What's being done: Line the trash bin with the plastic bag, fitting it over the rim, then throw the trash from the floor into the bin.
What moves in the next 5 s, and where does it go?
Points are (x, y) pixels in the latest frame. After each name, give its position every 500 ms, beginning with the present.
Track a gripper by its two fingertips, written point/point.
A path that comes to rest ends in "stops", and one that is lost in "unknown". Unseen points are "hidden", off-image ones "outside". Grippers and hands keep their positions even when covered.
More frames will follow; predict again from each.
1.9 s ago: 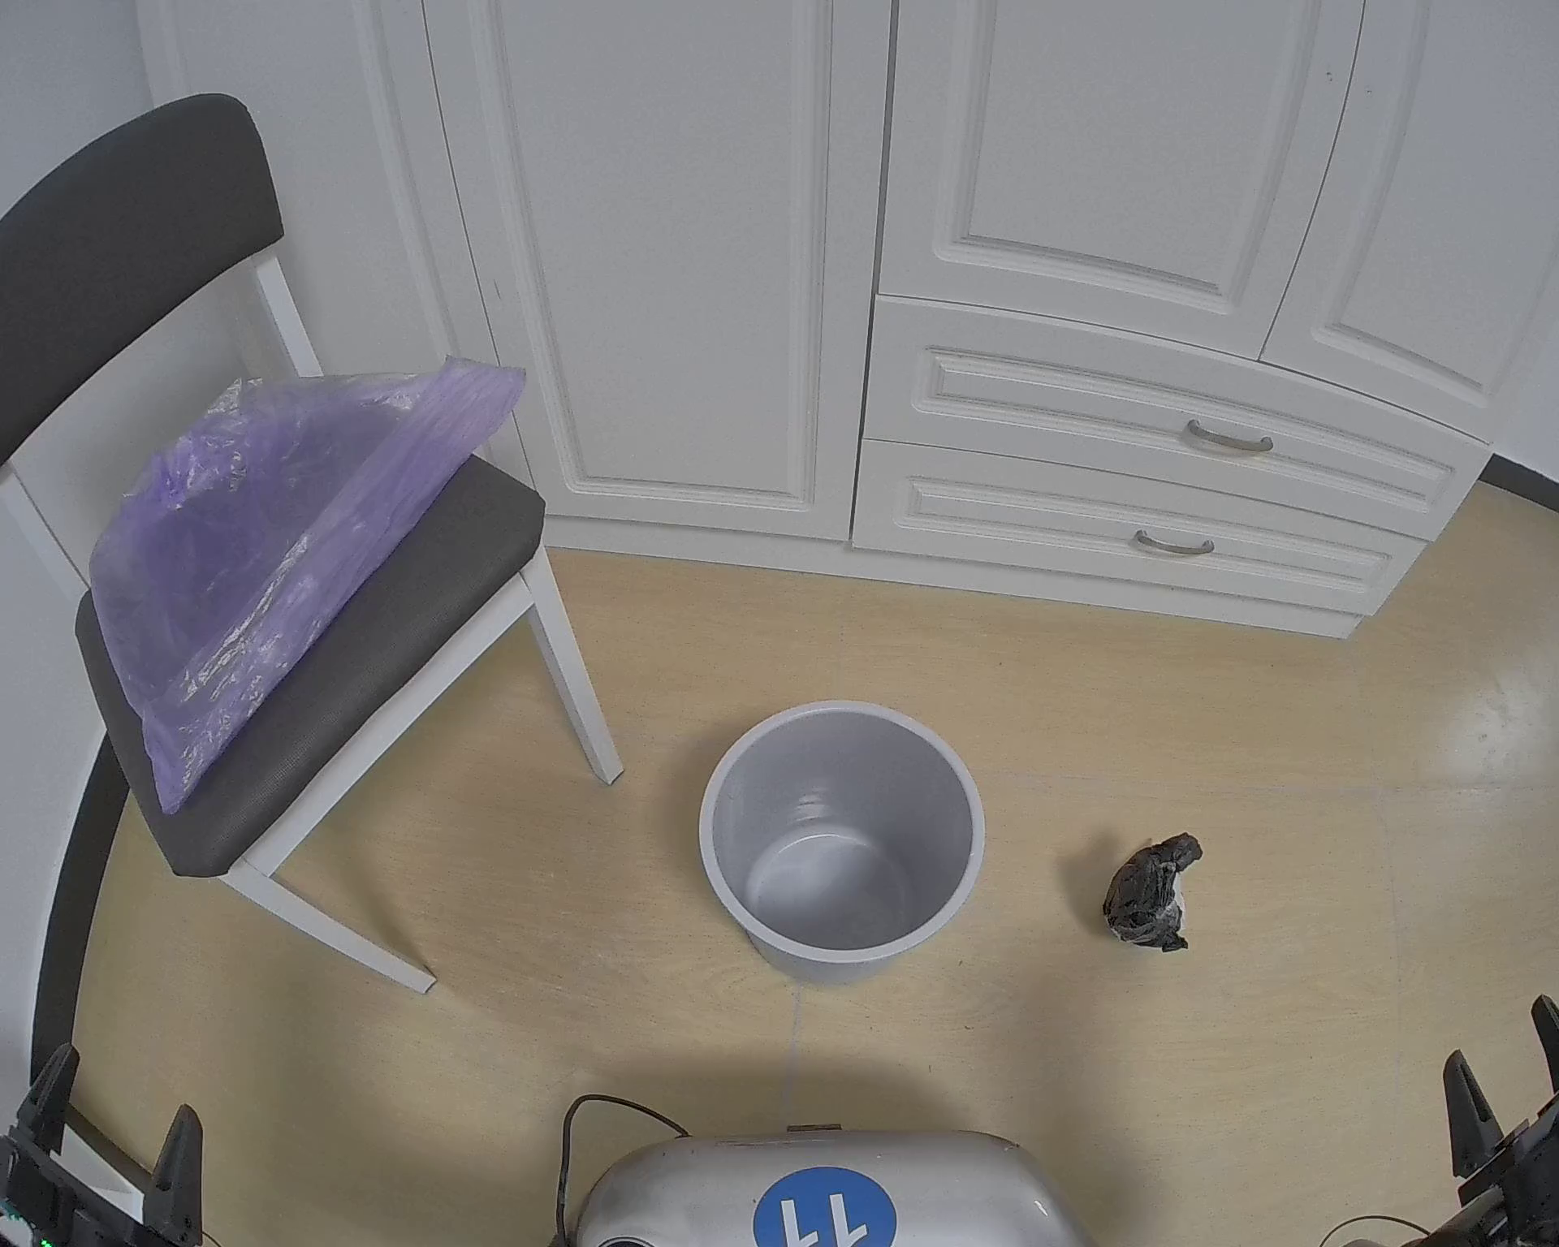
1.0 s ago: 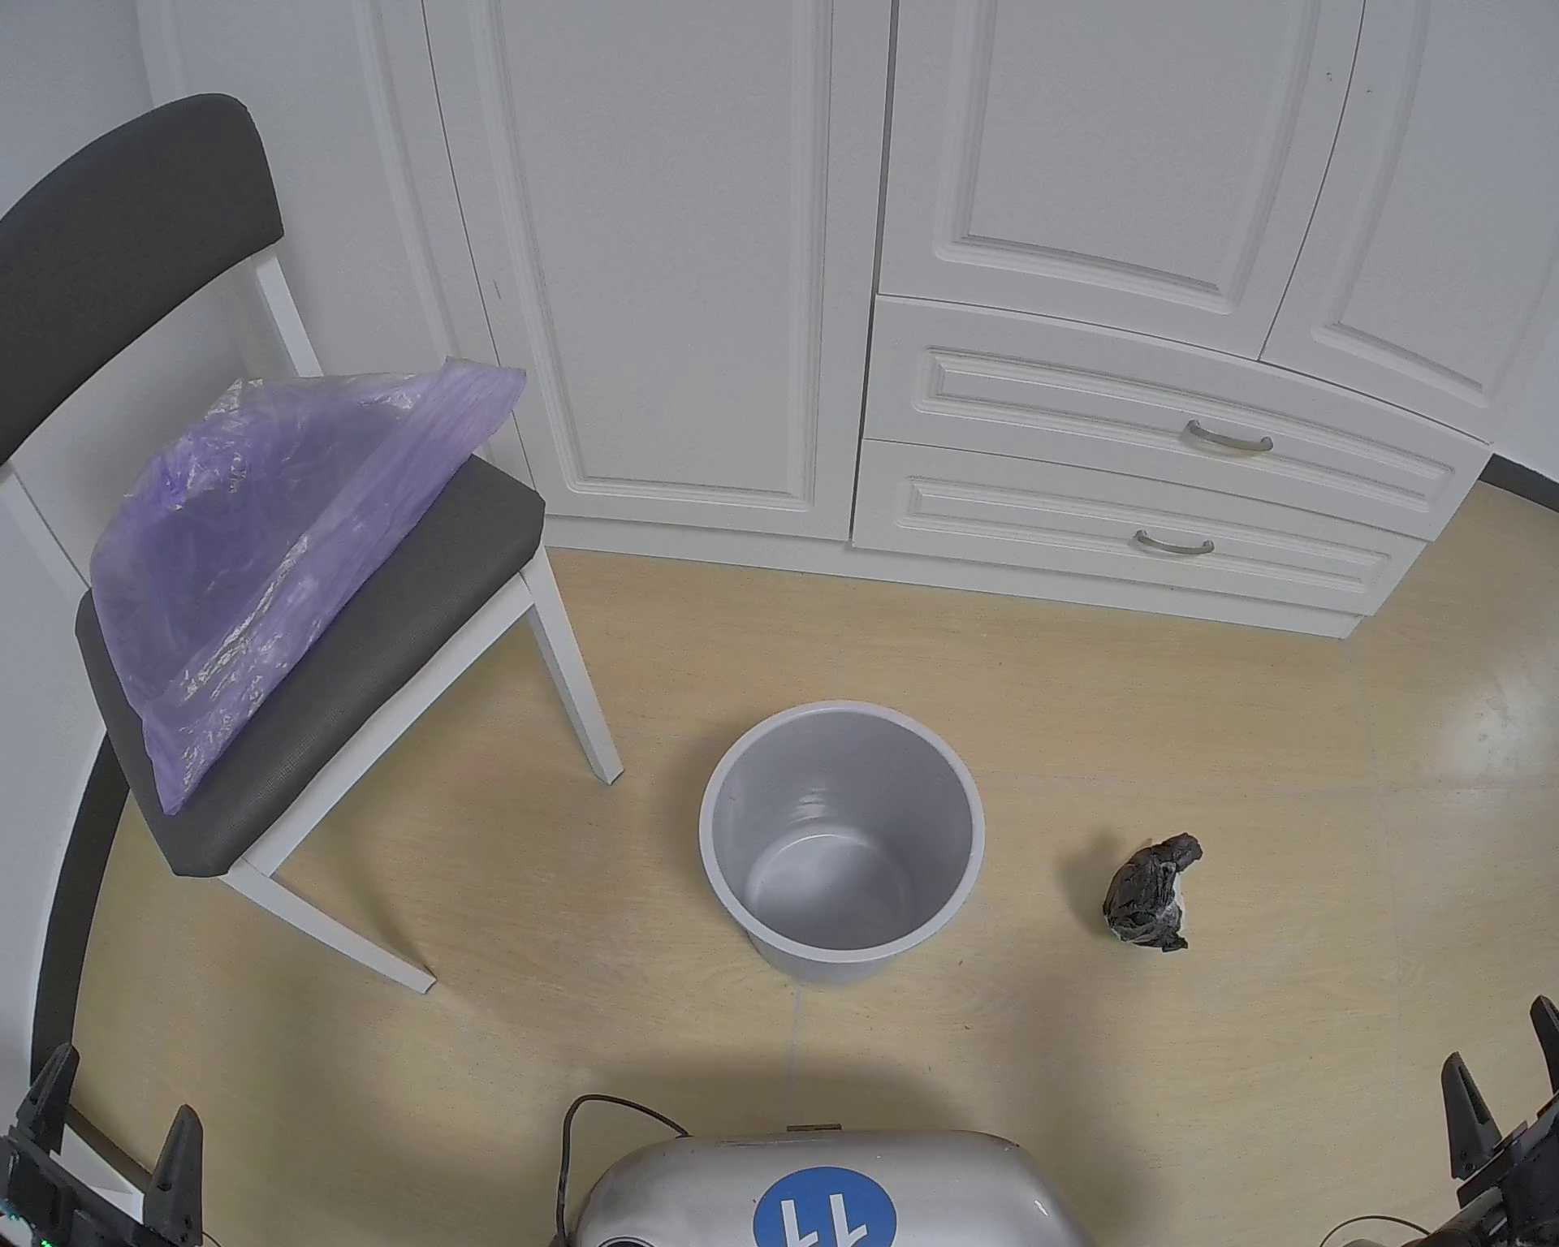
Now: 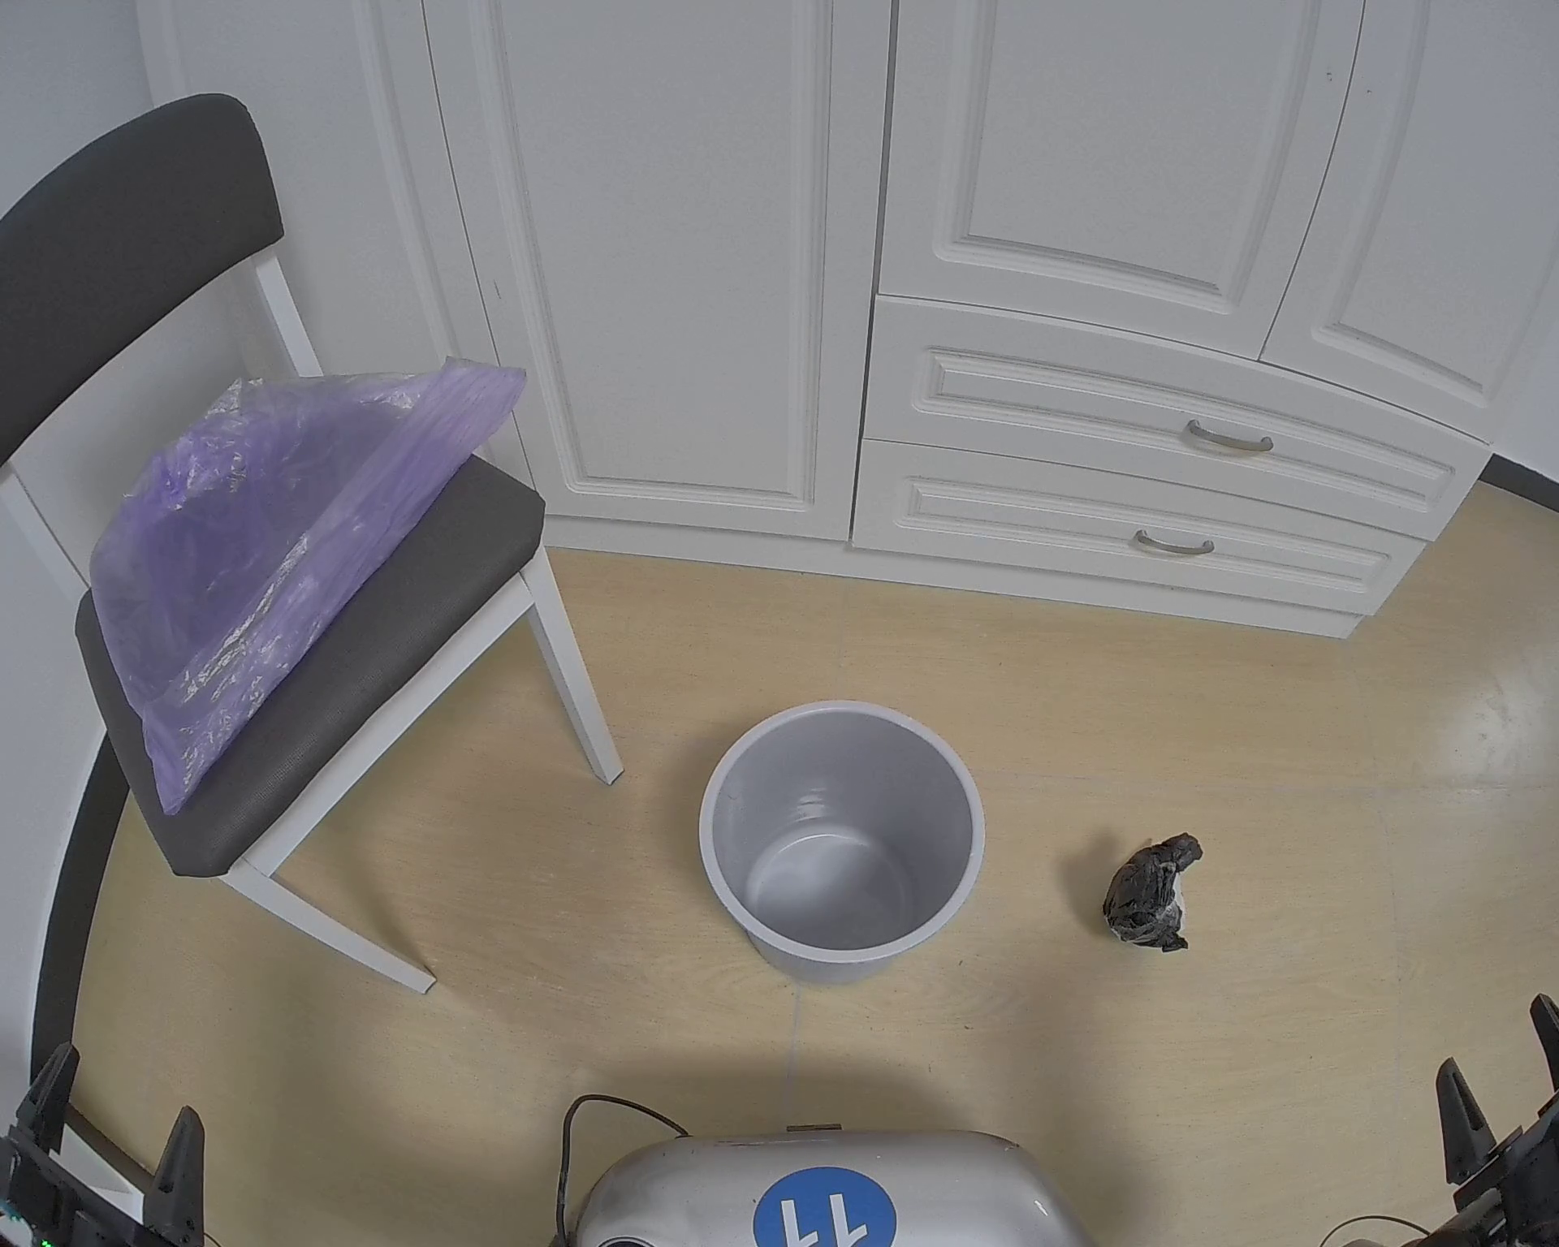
purple plastic bag: (273, 541) (273, 541) (273, 541) (273, 541) (273, 541) (273, 538) (271, 530) (263, 521) stops
robot's left gripper: (74, 1050)/(188, 1110) (69, 1042)/(185, 1106) (64, 1045)/(168, 1091) outside/(43, 966) outside/(107, 819) (69, 724)/(192, 777) (99, 705)/(213, 740) (58, 713)/(162, 736) outside/(74, 673) (26, 725)/(124, 737) (34, 736)/(132, 749)
robot's right gripper: (1449, 1065)/(1535, 1004) (1445, 1068)/(1534, 1002) (1529, 993)/outside (1549, 952)/outside (1539, 739)/outside (1452, 623)/(1523, 638) (1417, 623)/(1489, 649) (1416, 608)/(1485, 635) (1418, 602)/(1485, 628) (1422, 602)/(1485, 625) (1431, 598)/(1492, 621)

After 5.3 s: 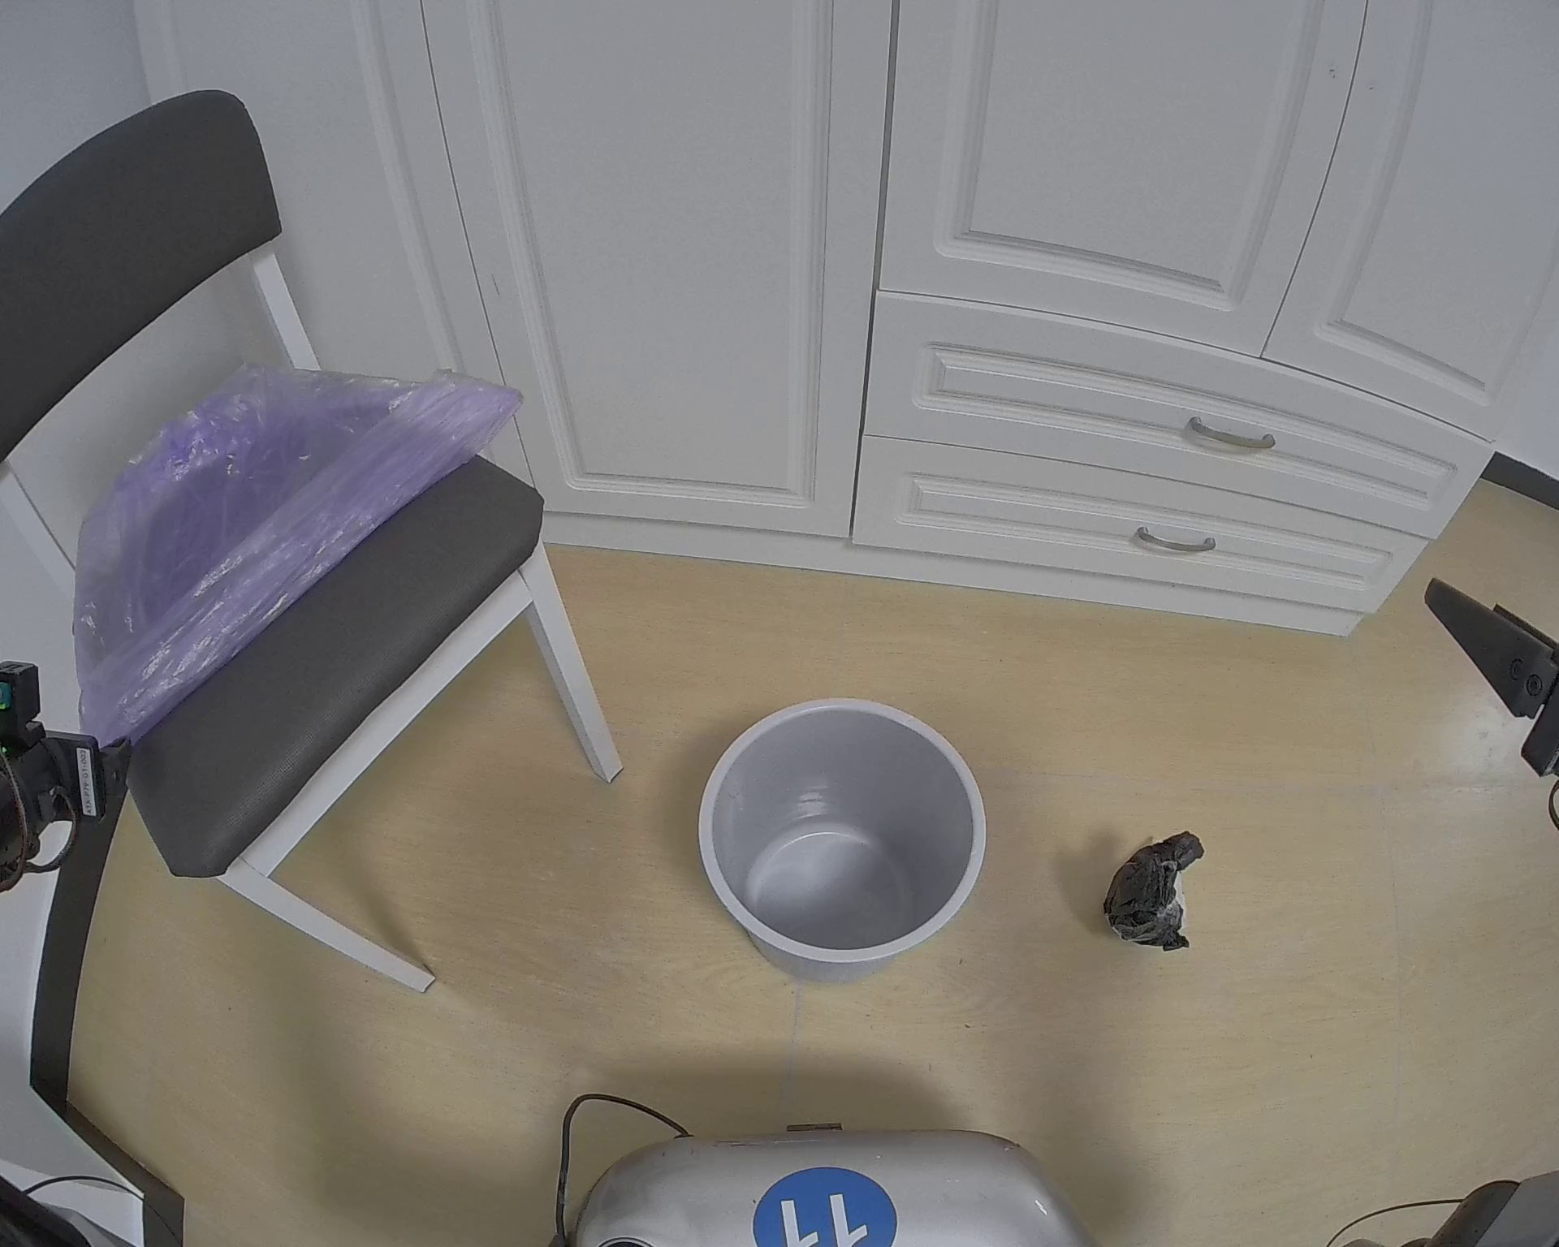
robot's left gripper: (25, 732)/(121, 743) (17, 711)/(109, 716) (24, 690)/(116, 692) (46, 644)/(139, 642) (40, 639)/(134, 632) (18, 651)/(112, 644) outside/(92, 615) (30, 622)/(63, 620) (51, 629)/(57, 629) (62, 630)/(67, 630) (112, 562)/(117, 562)
robot's right gripper: (1436, 591)/(1496, 616) (1446, 580)/(1504, 607) (1462, 555)/(1514, 590) (1481, 536)/(1528, 576) (1483, 538)/(1529, 577) (1485, 538)/(1530, 576) (1496, 530)/(1538, 570) (1495, 532)/(1538, 571) (1484, 562)/(1533, 588) (1485, 599)/(1545, 598) (1451, 660)/(1527, 646)

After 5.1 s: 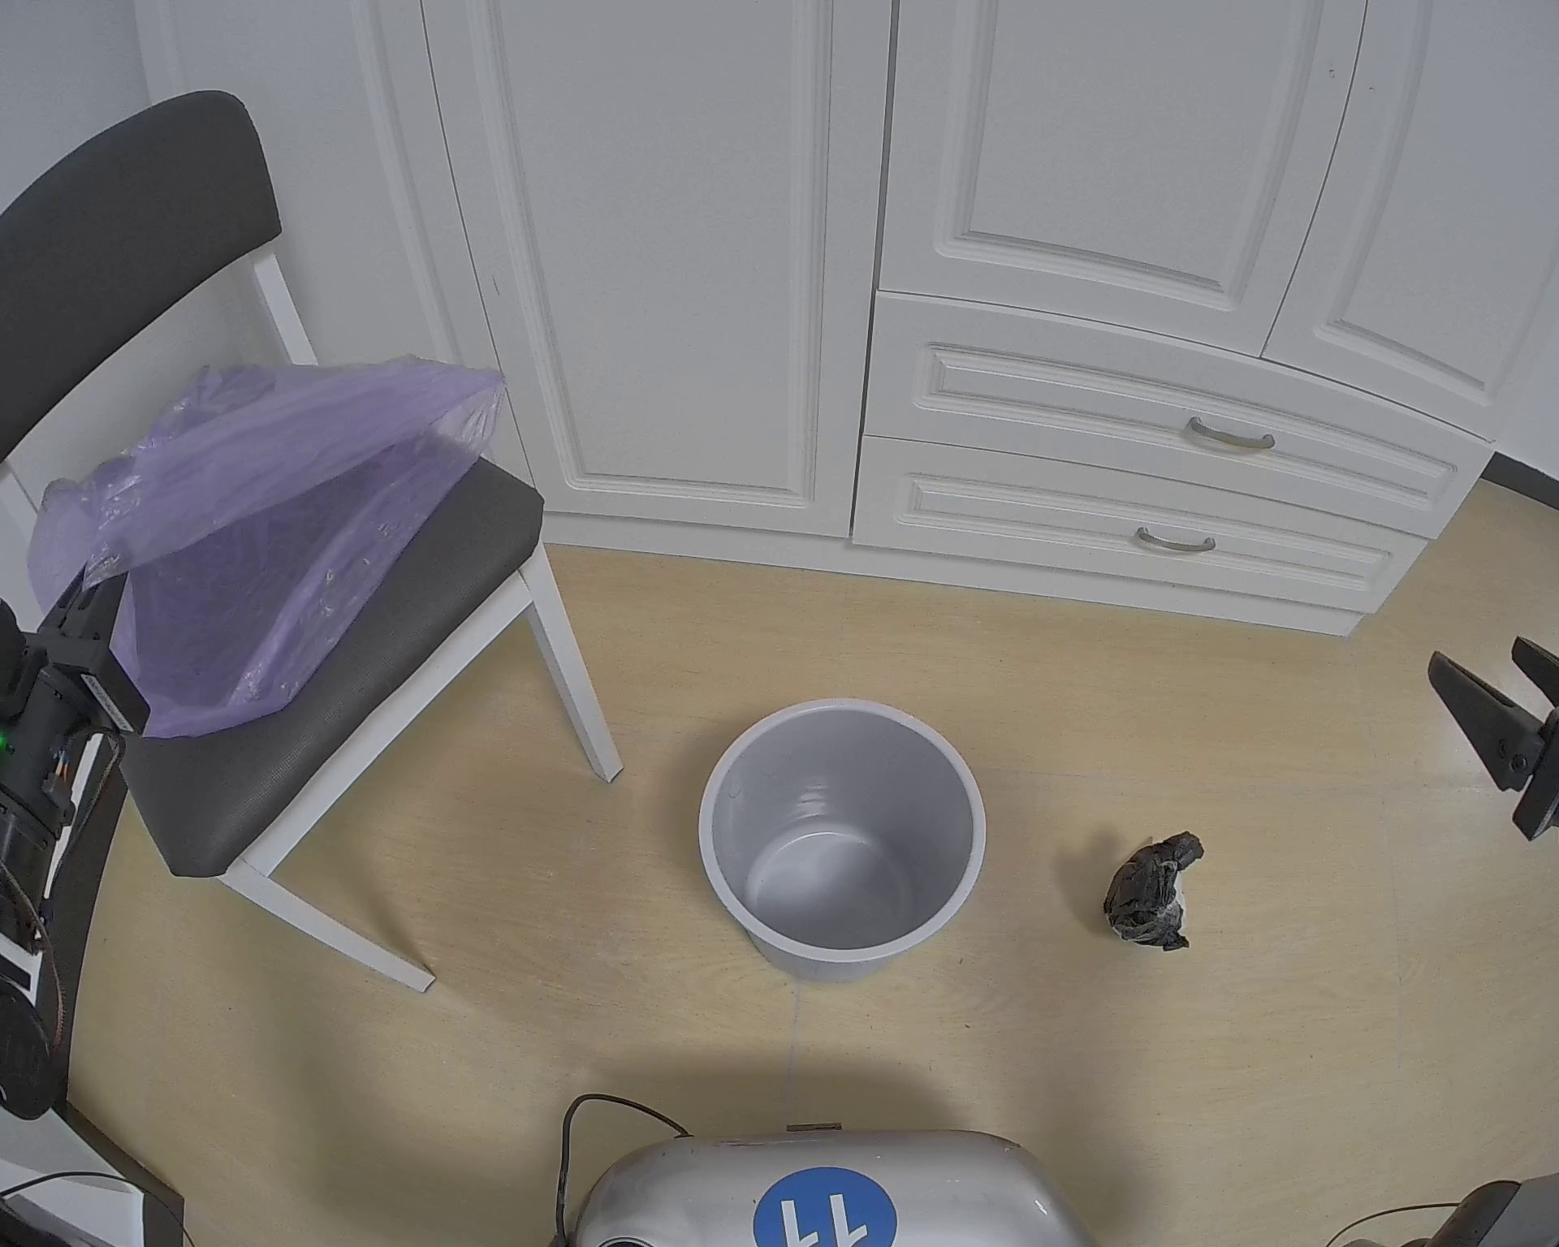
purple plastic bag: (263, 524) (267, 548) (272, 653) (298, 808) (385, 943) (526, 1001) (624, 1006) (669, 983) (533, 877) (457, 832) (442, 850)
robot's left gripper: (113, 546)/(119, 546) (198, 523)/(205, 523) (303, 552)/(312, 554) (247, 523)/(253, 525) (353, 567)/(360, 573) (525, 889)/(535, 910) (552, 965)/(563, 988) (469, 756)/(478, 773) (392, 622)/(396, 636) (275, 677)/(270, 699) (105, 610)/(90, 629)
robot's right gripper: (1439, 662)/(1516, 647) (1345, 656)/(1429, 624) (1260, 708)/(1355, 664) (1070, 813)/(1204, 747) (1055, 815)/(1191, 751) (1018, 693)/(1146, 674) (959, 852)/(1092, 797) (1034, 1157)/(1125, 1015) (1010, 1130)/(1102, 996) (891, 1052)/(1004, 972) (848, 937)/(965, 889)

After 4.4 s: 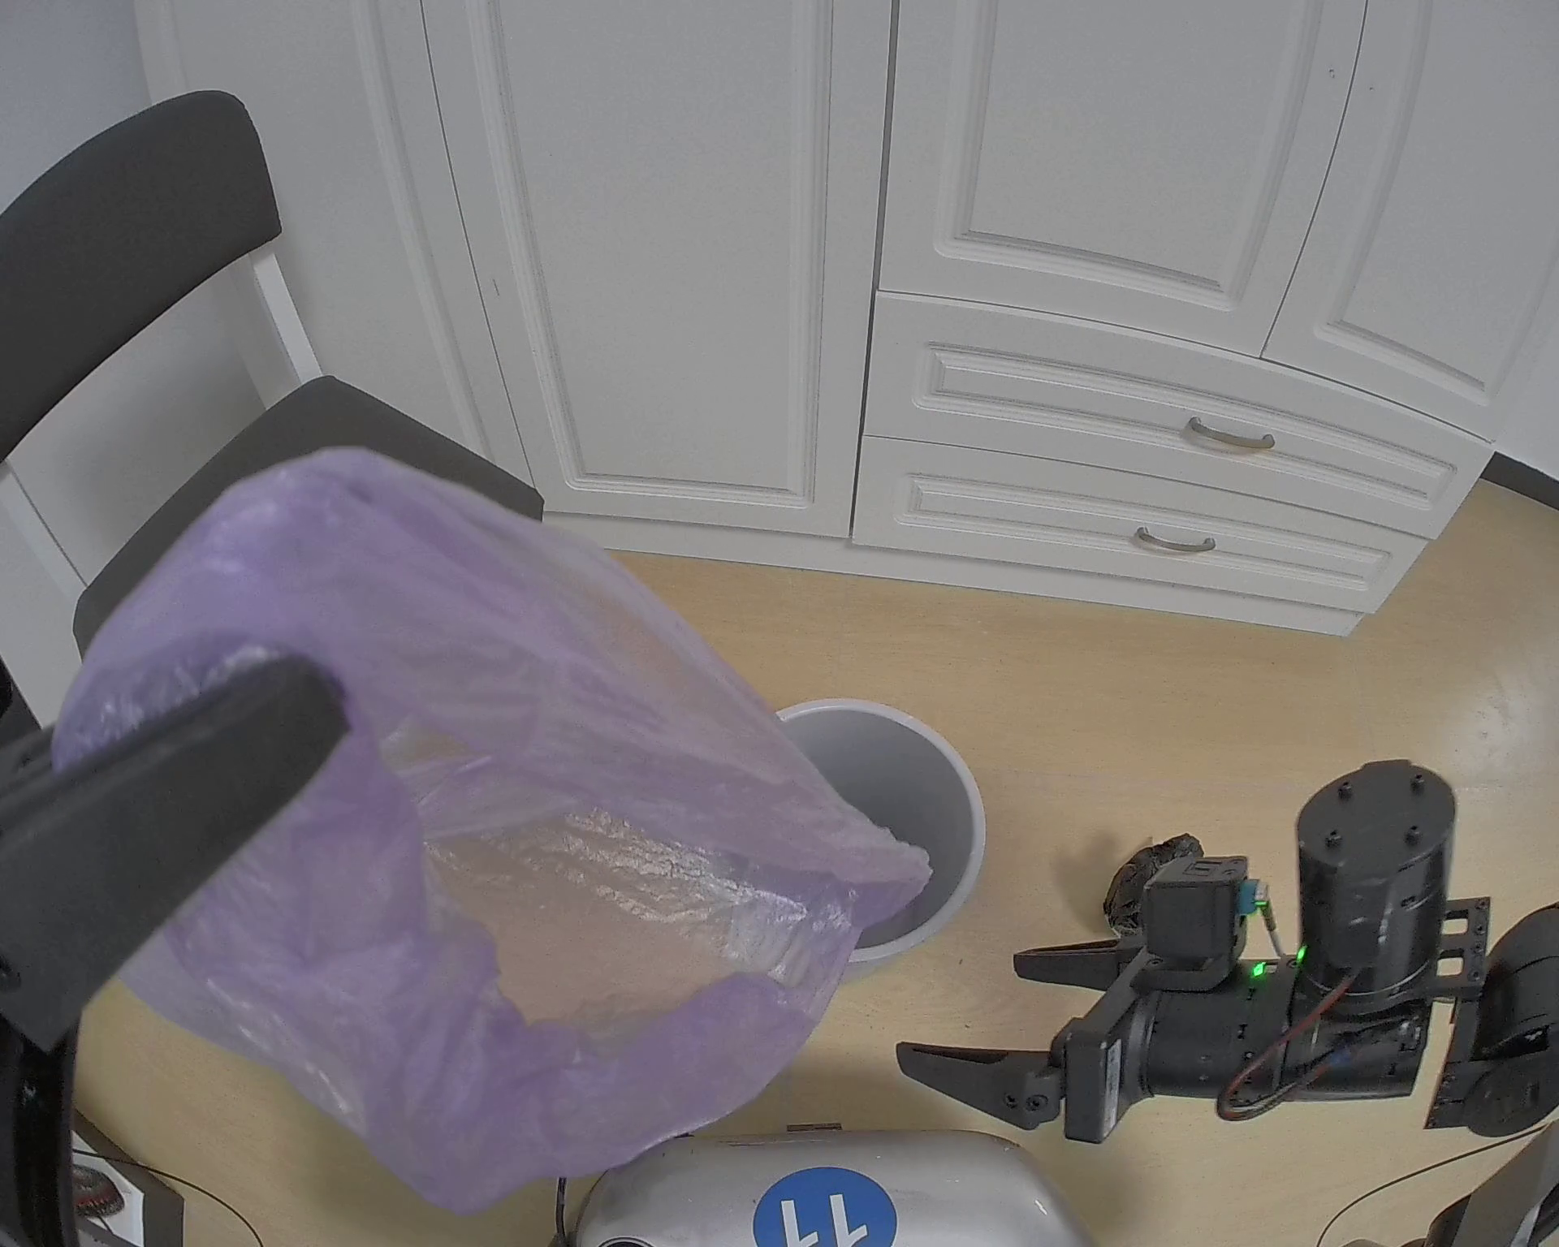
purple plastic bag: (460, 828) (445, 846) (430, 865) (413, 890) (395, 921) (353, 926) (367, 923) (378, 919) (374, 912) (353, 926) (379, 915)
robot's left gripper: (302, 673)/(299, 694) (138, 626)/(125, 646) (74, 604)/(59, 622) (99, 639)/(84, 659) (76, 633)/(62, 653) outside outside stops
robot's right gripper: (908, 1055)/(1019, 966) (836, 960)/(954, 908) (979, 914)/(1090, 848) (931, 891)/(1045, 844) (832, 1077)/(928, 997) (812, 1129)/(903, 1040) (785, 1020)/(892, 960) (772, 997)/(882, 945) (750, 975)/(858, 945) (725, 982)/(831, 962) (702, 1018)/(809, 992)

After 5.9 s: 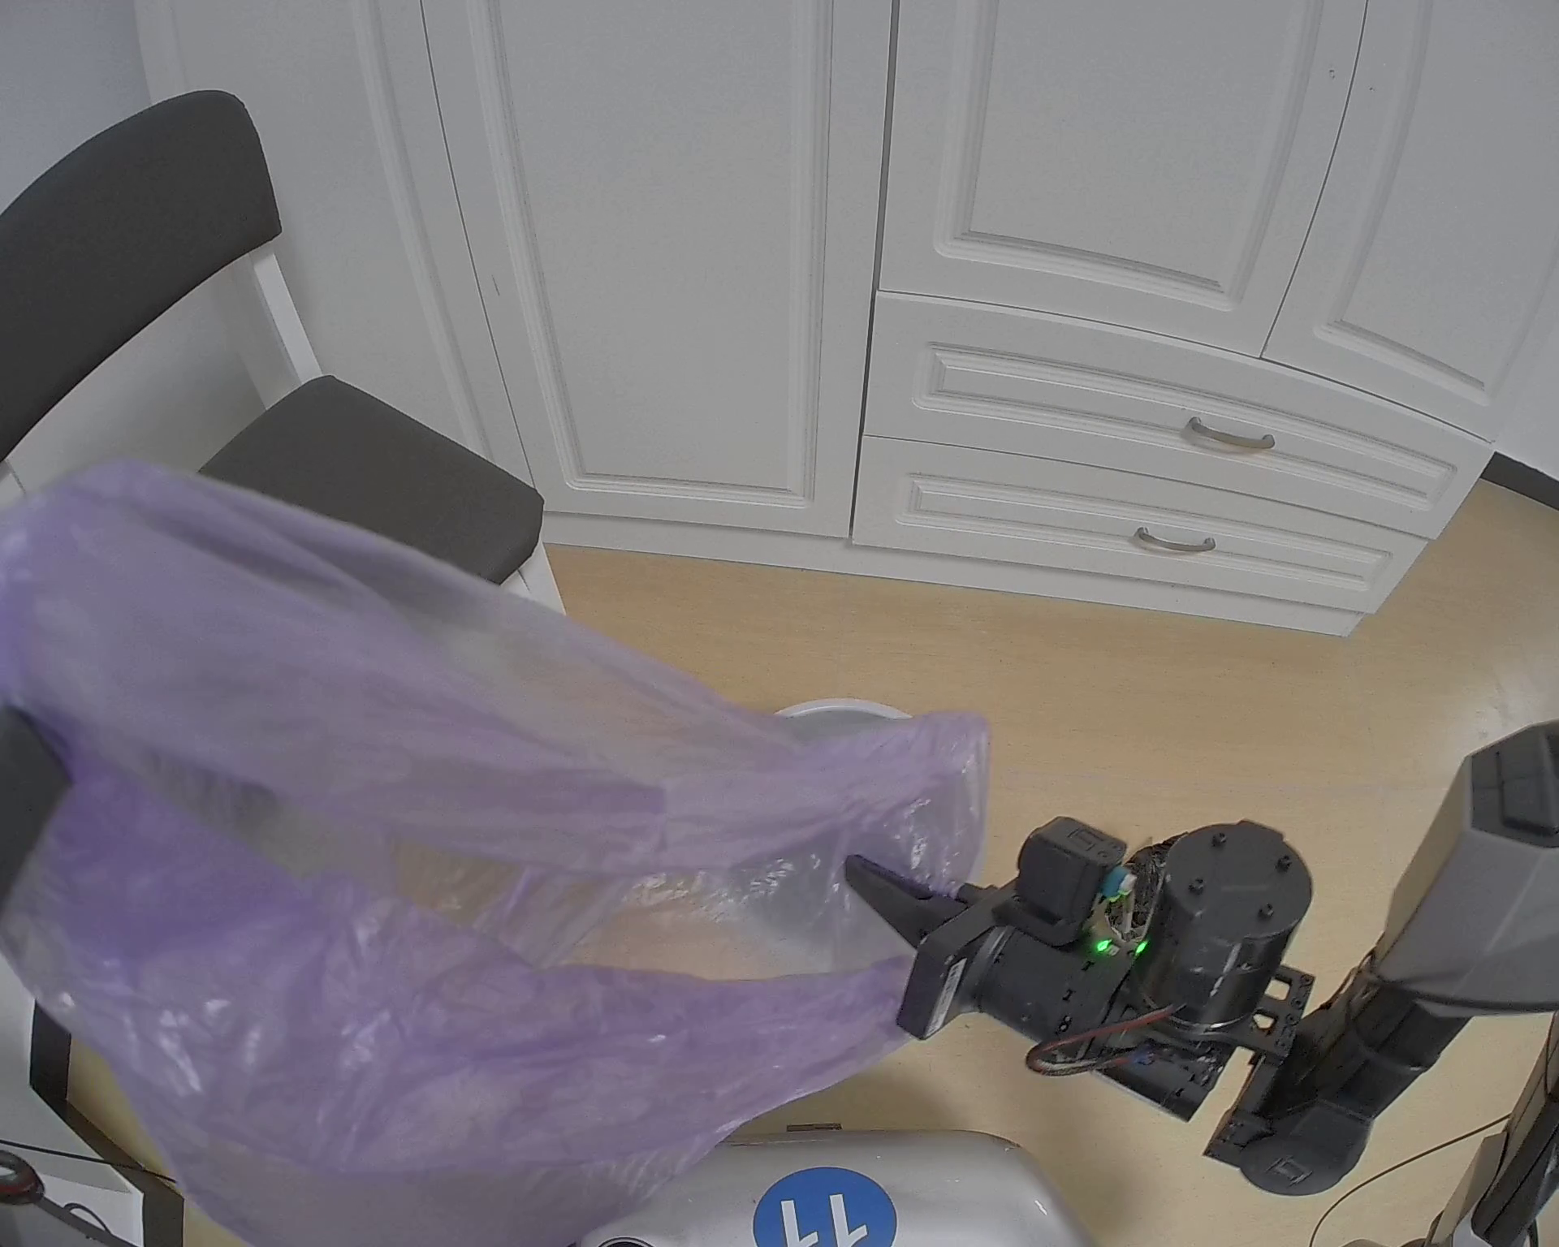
purple plastic bag: (448, 882) (680, 852) (935, 745) (899, 766) (862, 787) (830, 790) (818, 738) (821, 761) (836, 769) (850, 727) (876, 742)
robot's left gripper: (37, 714)/(22, 742) (466, 729)/(472, 742) (598, 735)/(607, 738) (543, 746)/(551, 750) (487, 706)/(495, 710) (437, 658)/(445, 660) (391, 611)/(399, 612) (385, 606)/(393, 608) (380, 608)/(388, 610) (390, 608)/(398, 610) (489, 553)/(498, 555)
robot's right gripper: (853, 869)/(859, 866) (980, 814)/(987, 812) (1159, 636)/(1166, 635) (1189, 731)/(1196, 727) (1210, 806)/(1217, 801) (1236, 747)/(1243, 743) (1248, 740)/(1255, 737) (1281, 753)/(1287, 749) (1297, 770)/(1303, 766) (1308, 739)/(1315, 735) (1305, 749)/(1313, 744)

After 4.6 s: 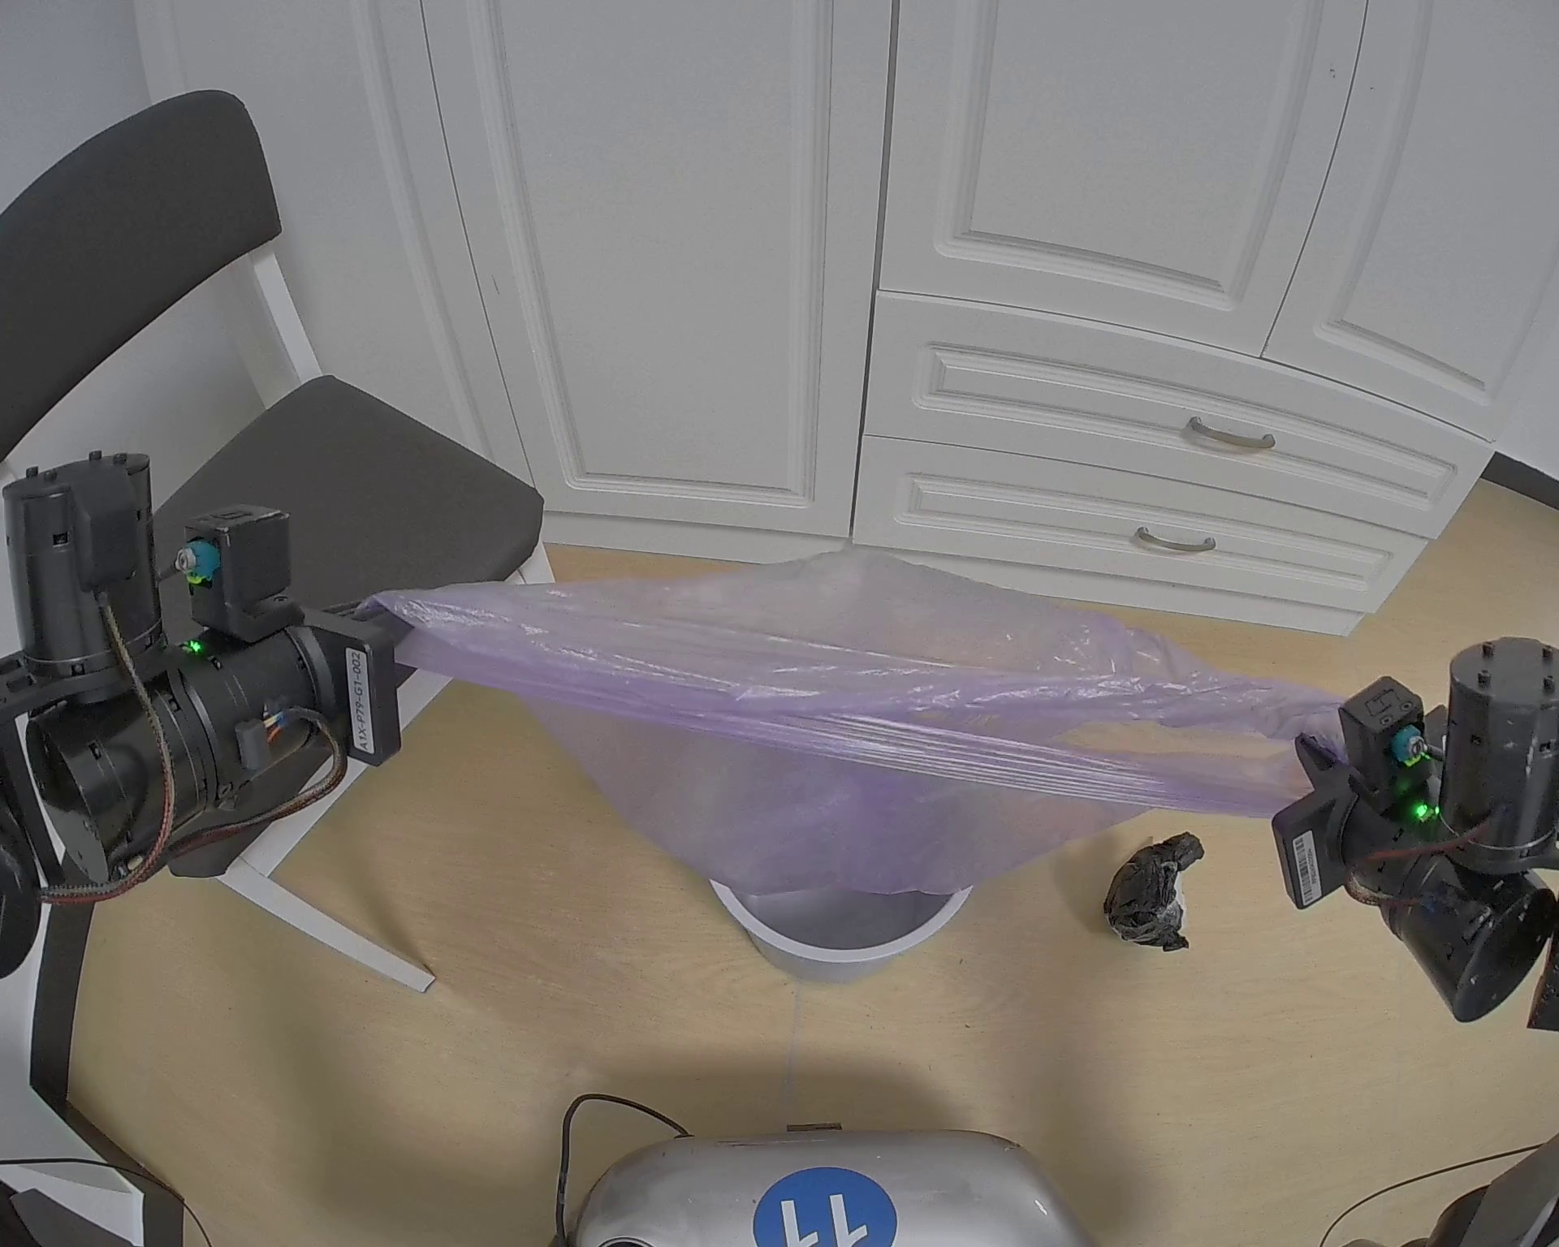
purple plastic bag: (853, 719) (882, 748) (913, 767) (933, 757) (936, 759) (927, 779) (916, 799) (905, 802) stops
robot's left gripper: (397, 604)/(405, 606) (528, 575)/(538, 578) (698, 646)/(709, 651) (857, 627)/(868, 631) (916, 625)/(926, 626) (934, 675)/(942, 675) (963, 719)/(971, 719) (922, 753)/(929, 752) (922, 789)/(928, 788) (941, 796)/(947, 795) (894, 806)/(900, 804)
robot's right gripper: (1312, 741)/(1319, 737) (1298, 748)/(1305, 743) (1213, 705)/(1221, 701) (1113, 746)/(1121, 741) (1068, 730)/(1075, 727) (1022, 756)/(1029, 753) (1066, 744)/(1072, 741) (1066, 752)/(1072, 750) (1068, 751)/(1074, 748) (1098, 745)/(1104, 742) (1078, 756)/(1084, 753)

